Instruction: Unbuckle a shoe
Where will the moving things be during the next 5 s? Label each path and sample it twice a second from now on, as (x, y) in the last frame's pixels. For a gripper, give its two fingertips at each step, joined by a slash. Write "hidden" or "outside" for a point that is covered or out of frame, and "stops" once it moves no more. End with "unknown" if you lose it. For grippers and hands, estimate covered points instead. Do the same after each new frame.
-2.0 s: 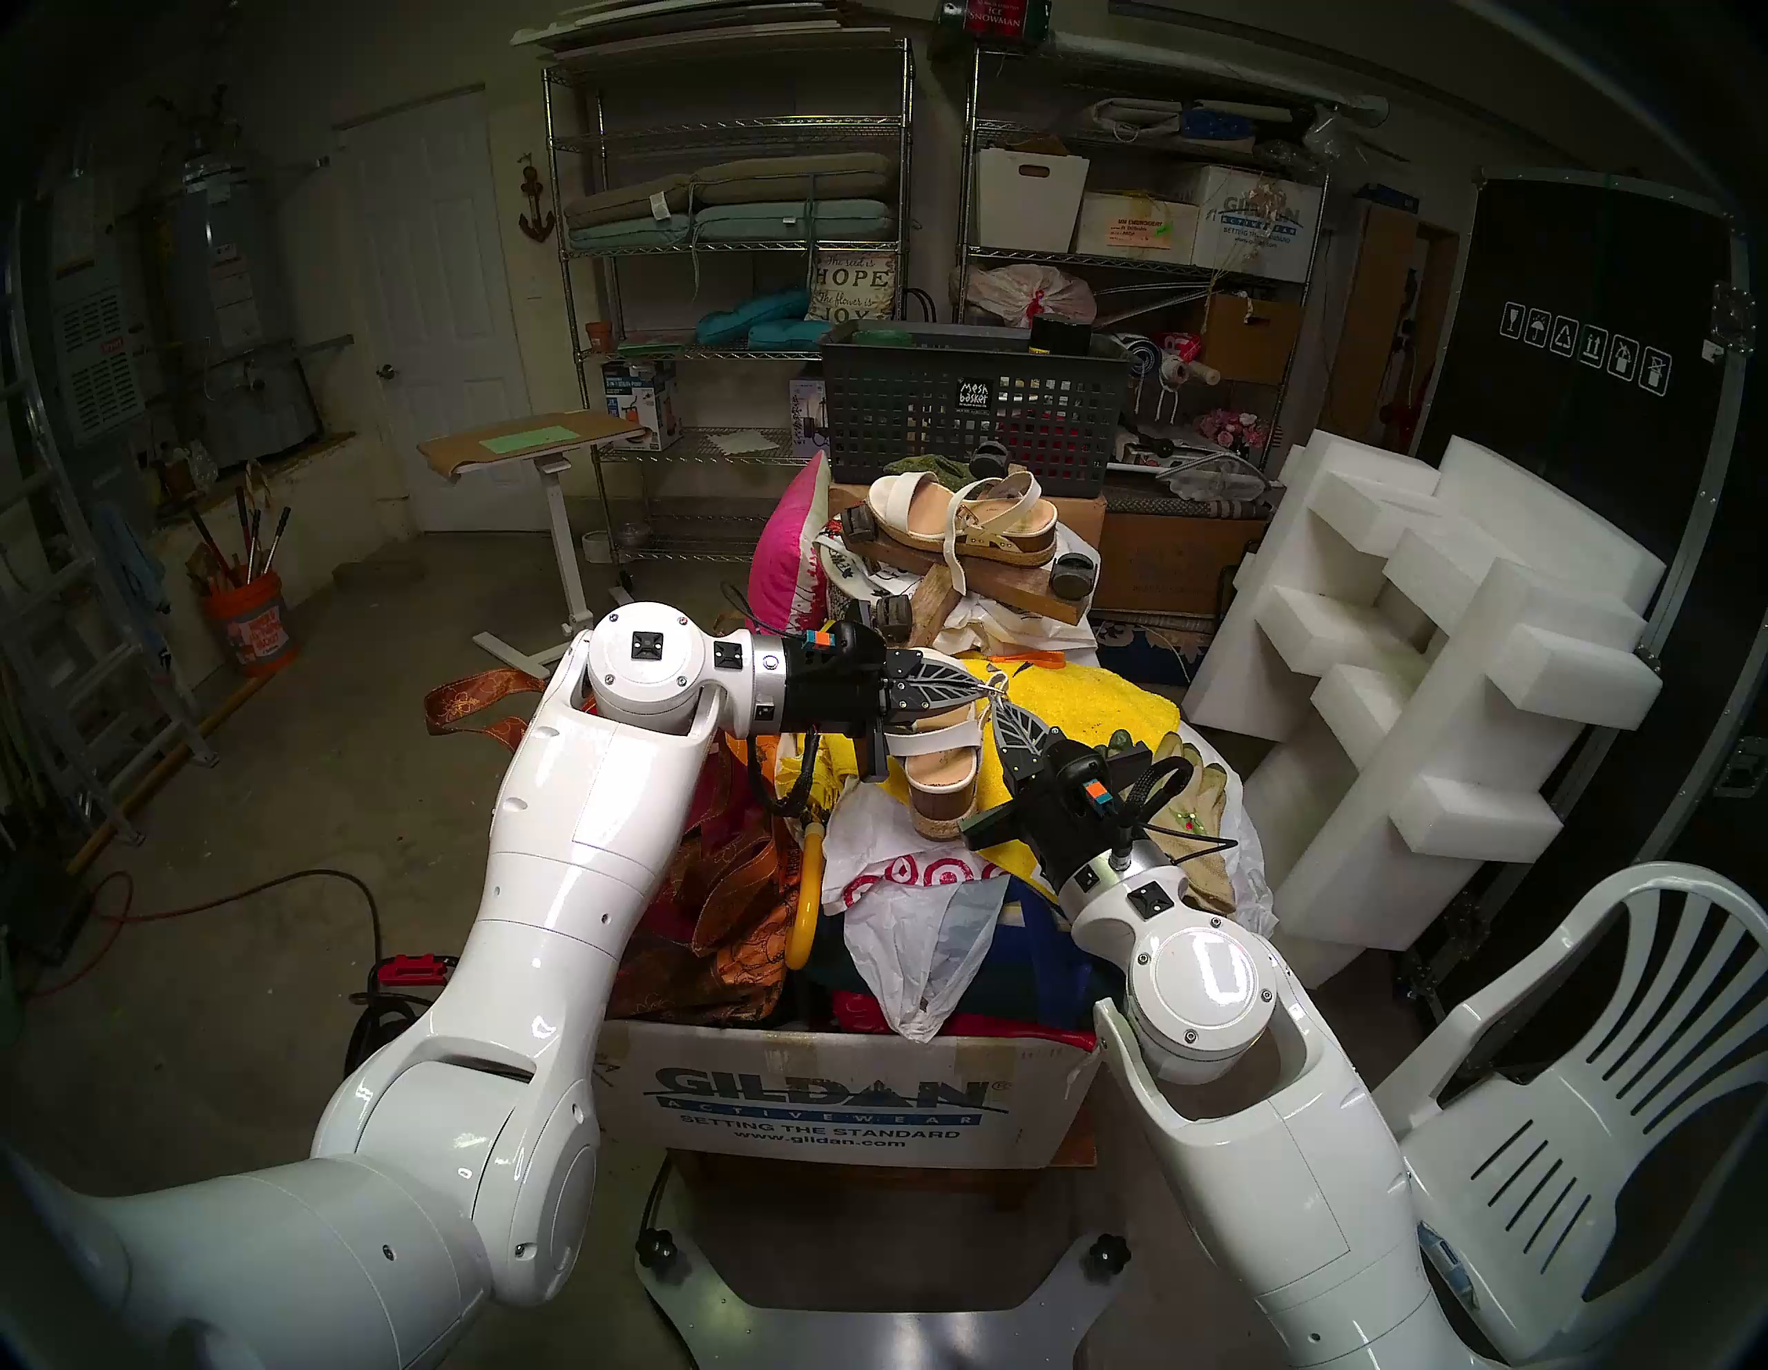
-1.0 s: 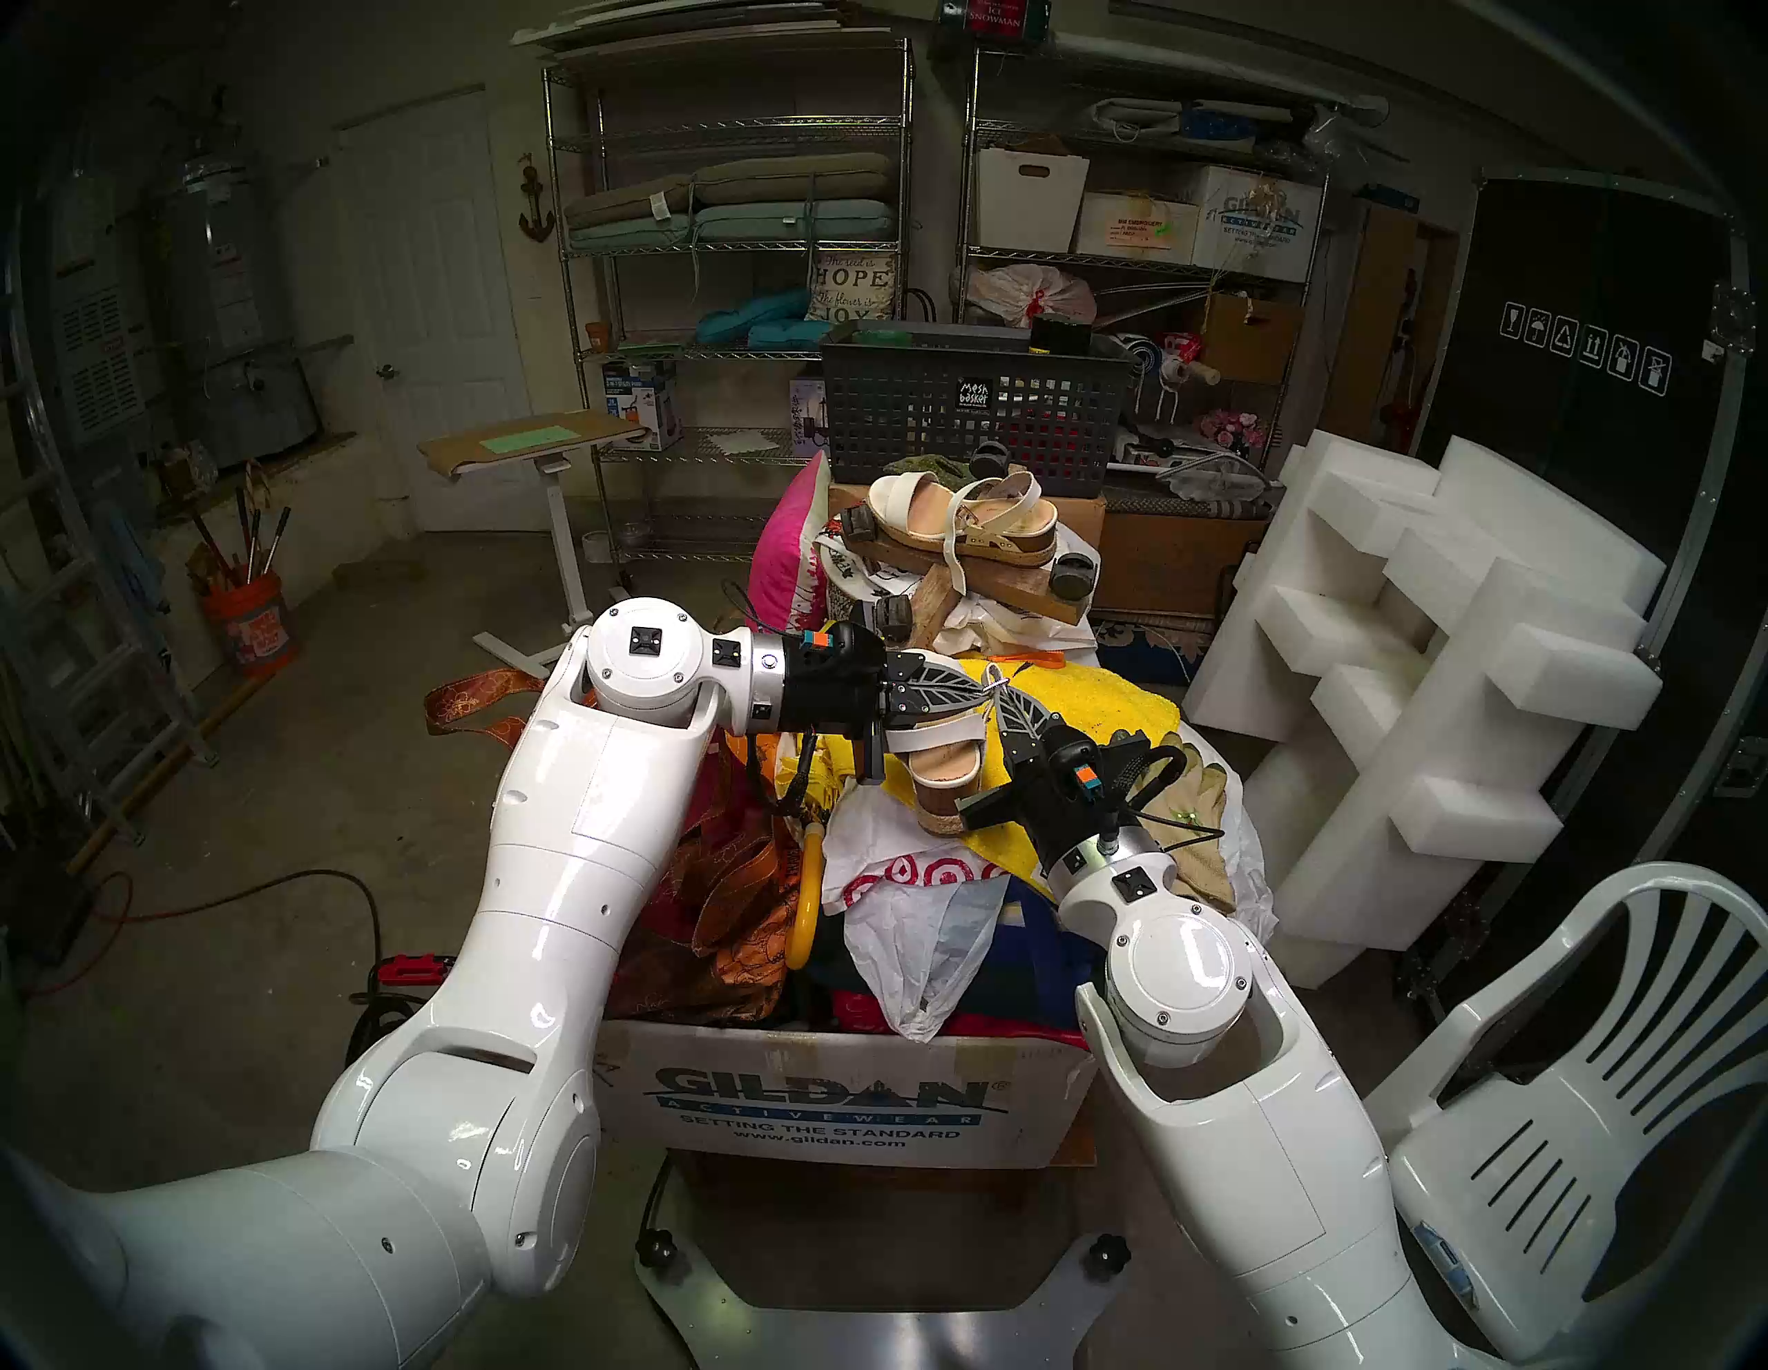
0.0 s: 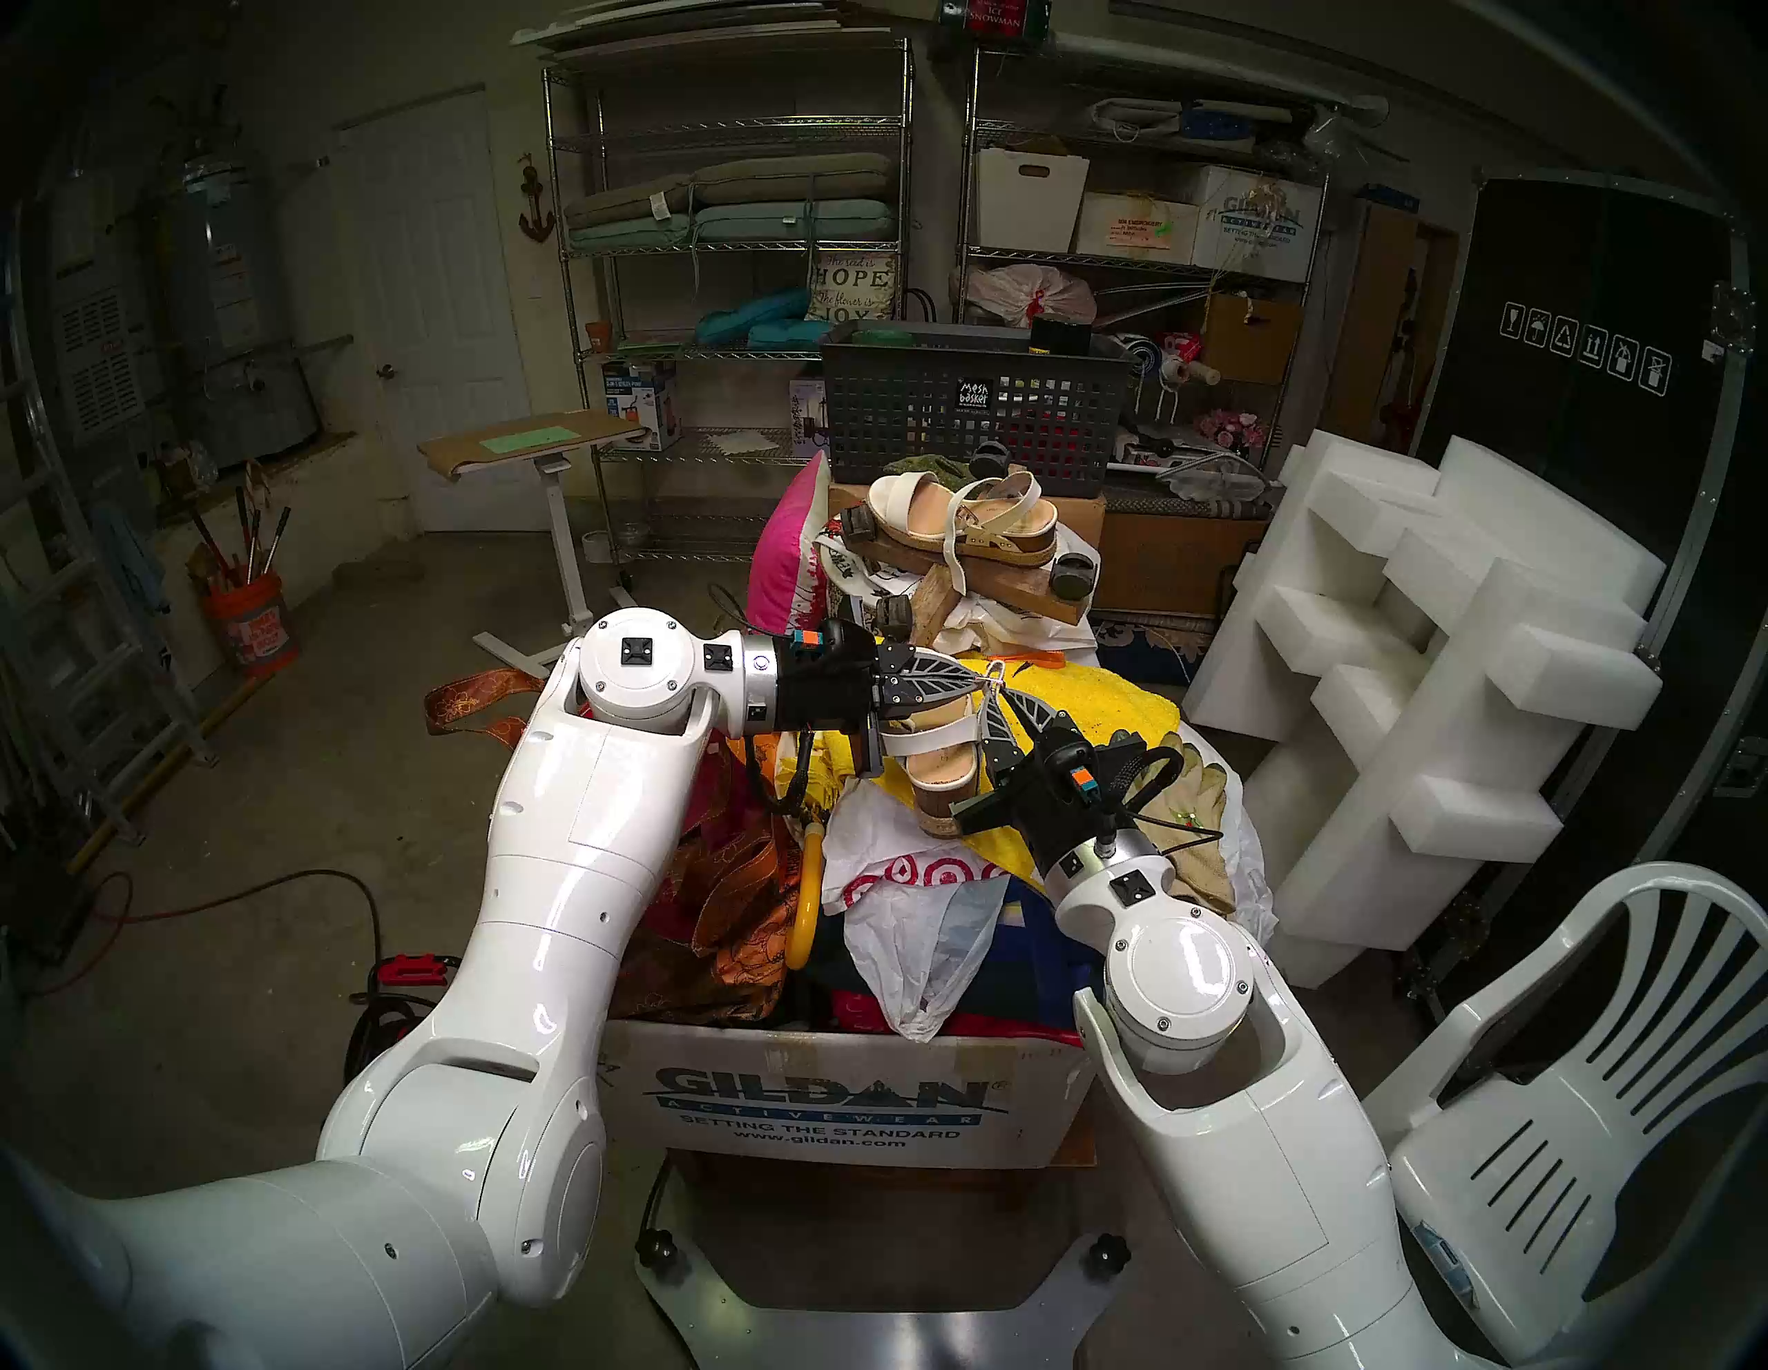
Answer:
robot's left gripper: (978, 678)/(979, 682) (981, 678)/(982, 681) (984, 679)/(985, 683) (986, 685)/(986, 688) (982, 688)/(982, 691) (976, 678)/(977, 682) (991, 691)/(992, 694) (1004, 709)/(1004, 713) stops
robot's right gripper: (1006, 687)/(983, 695) (1011, 702)/(983, 712) (1016, 698)/(989, 708) (1004, 694)/(1001, 695) (999, 682)/(996, 683) (1006, 685)/(986, 693) (1049, 690)/(1010, 704) (1046, 692)/(1014, 705) (1046, 698)/(1016, 709) (1052, 693)/(1022, 703) (1033, 701)/(1004, 712)

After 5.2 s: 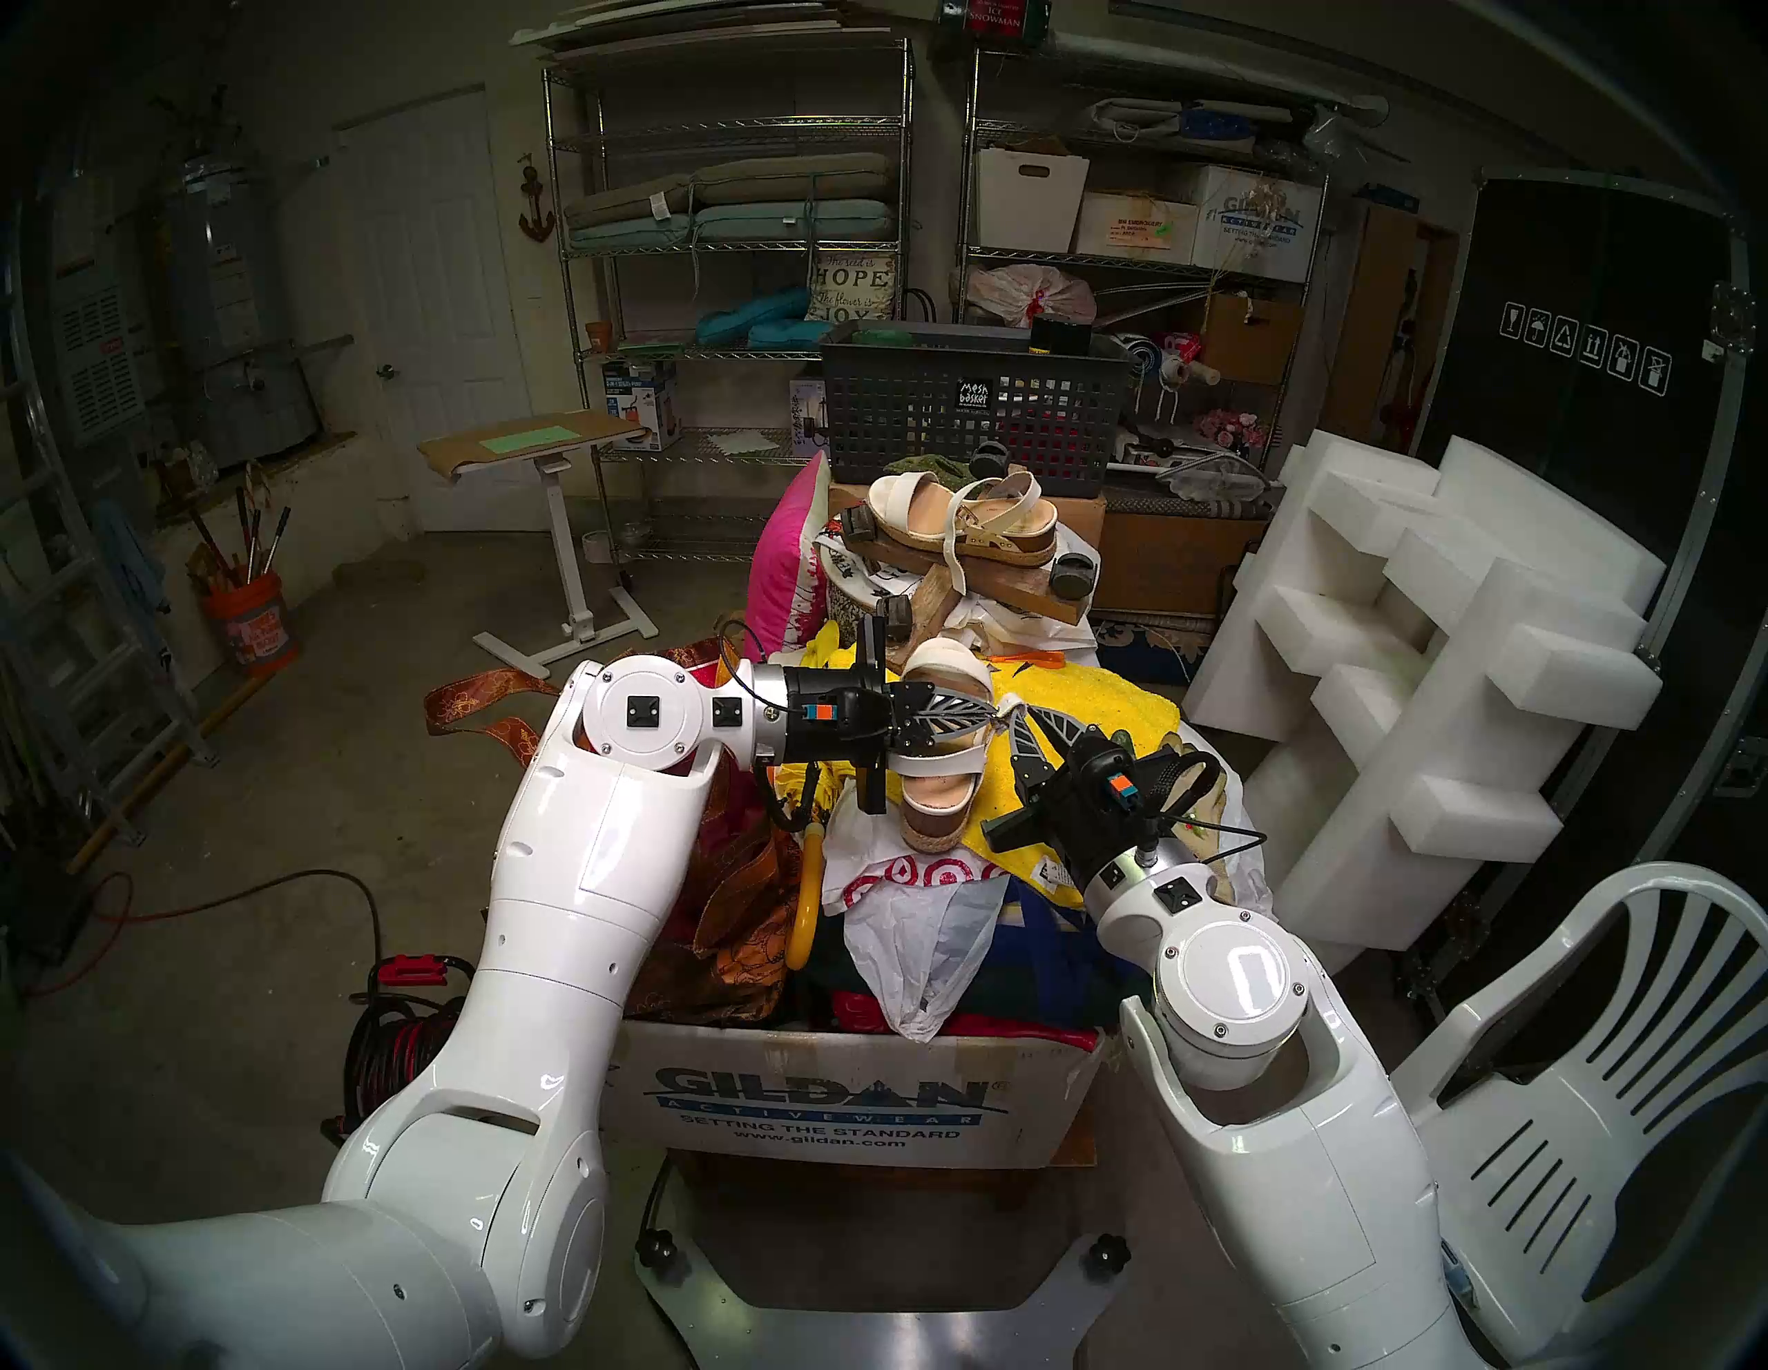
robot's right gripper: (1035, 703)/(1006, 715) (1029, 692)/(1023, 695) (1070, 653)/(1035, 668) (1077, 674)/(1038, 691) (1044, 708)/(1011, 724) (1057, 693)/(1017, 713) (1039, 694)/(1005, 713) (1047, 692)/(1011, 713) (1034, 694)/(1031, 696) (1031, 684)/(1028, 686) (1027, 671)/(1024, 673)

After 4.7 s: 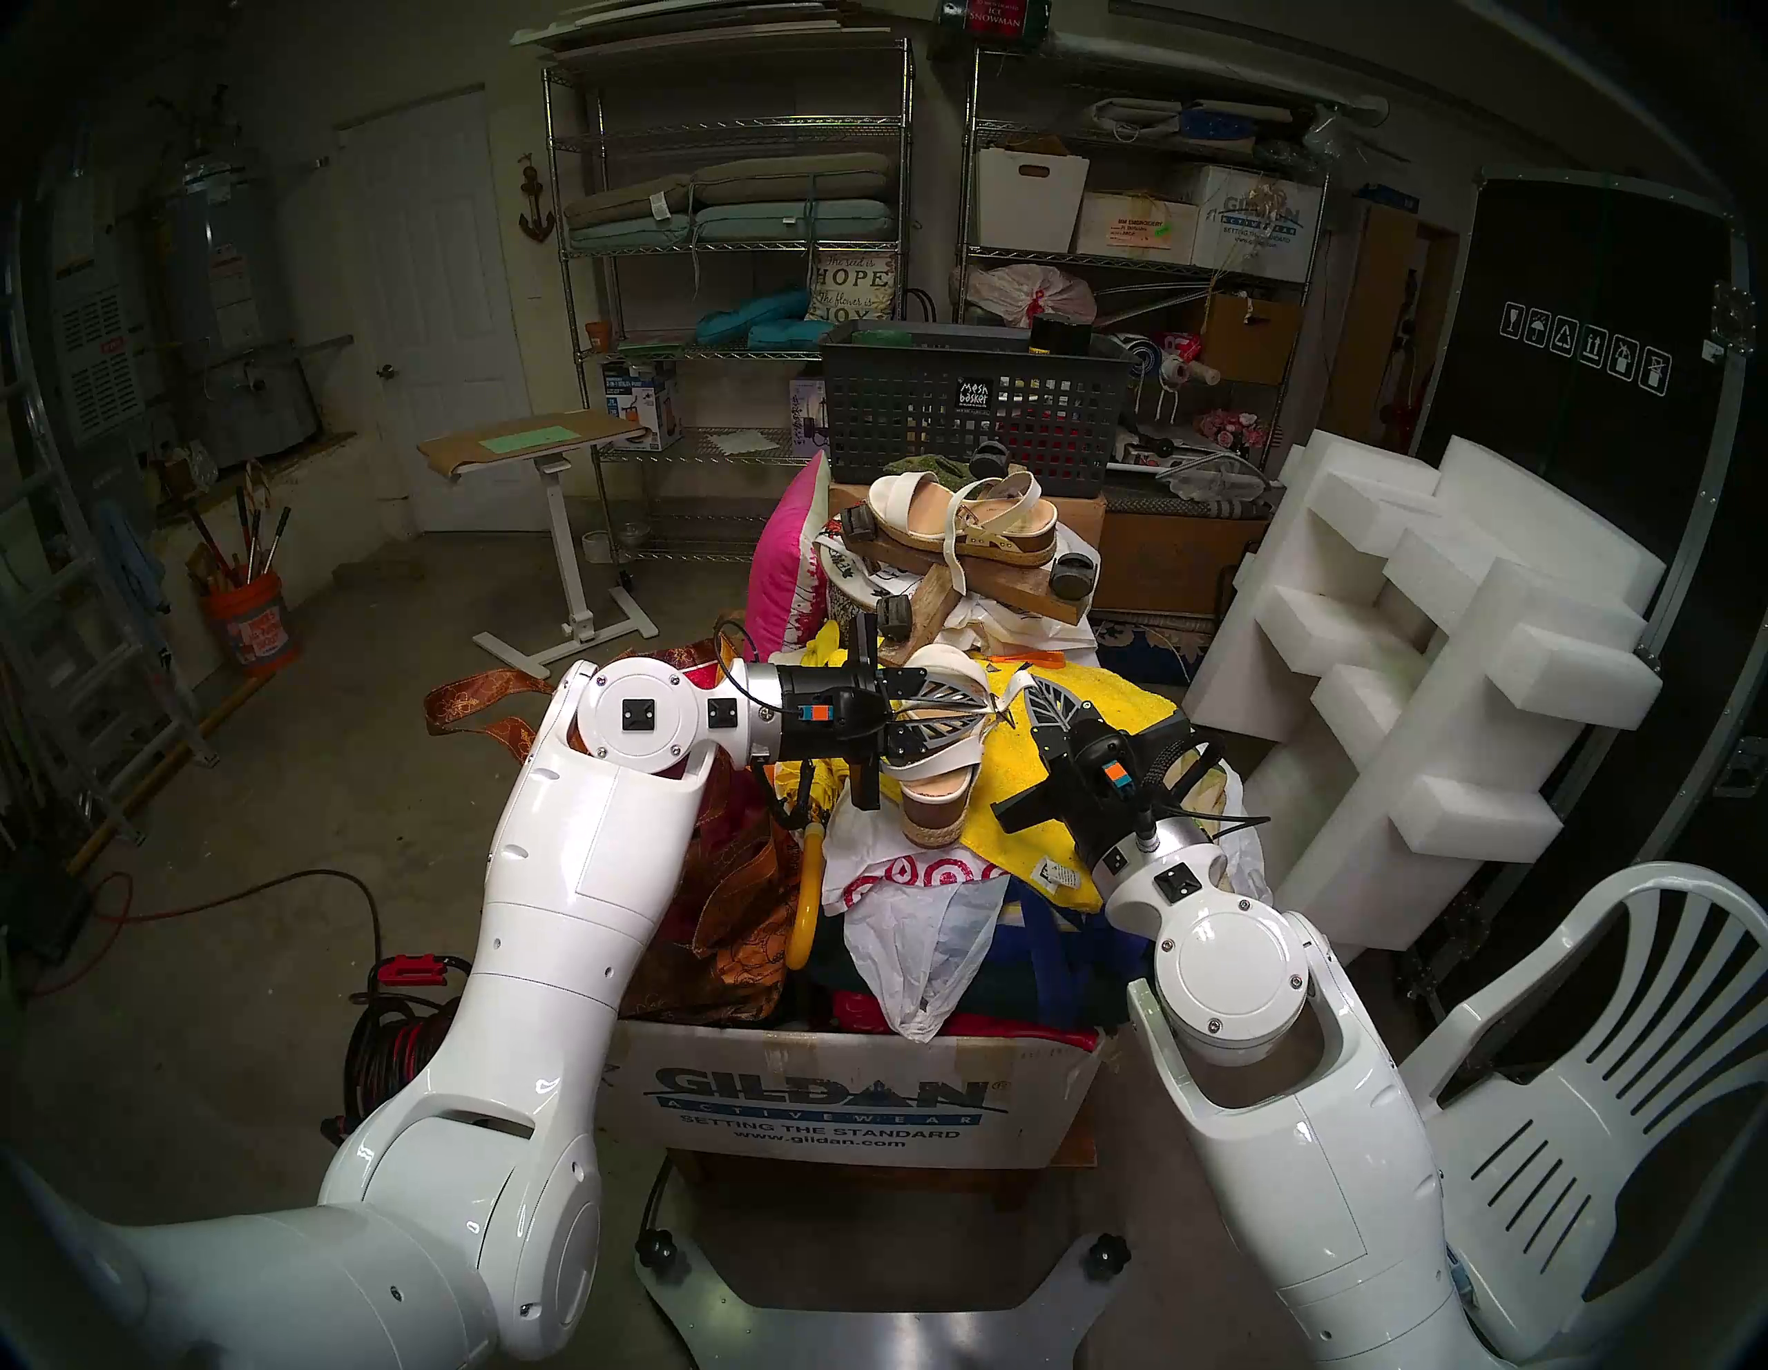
robot's left gripper: (985, 695)/(985, 721) (986, 696)/(986, 722) (989, 703)/(989, 711) (985, 686)/(985, 689) (975, 673)/(975, 676) stops
robot's right gripper: (1032, 677)/(1029, 679) (1014, 676)/(1011, 678) (1033, 673)/(1029, 675) (1042, 676)/(1038, 678) (1040, 678)/(1031, 682) (1058, 656)/(981, 697) (1045, 665)/(1020, 678) (1054, 678)/(1020, 695) (1010, 705)/(974, 724) (995, 690)/(961, 707) (991, 683)/(957, 700)

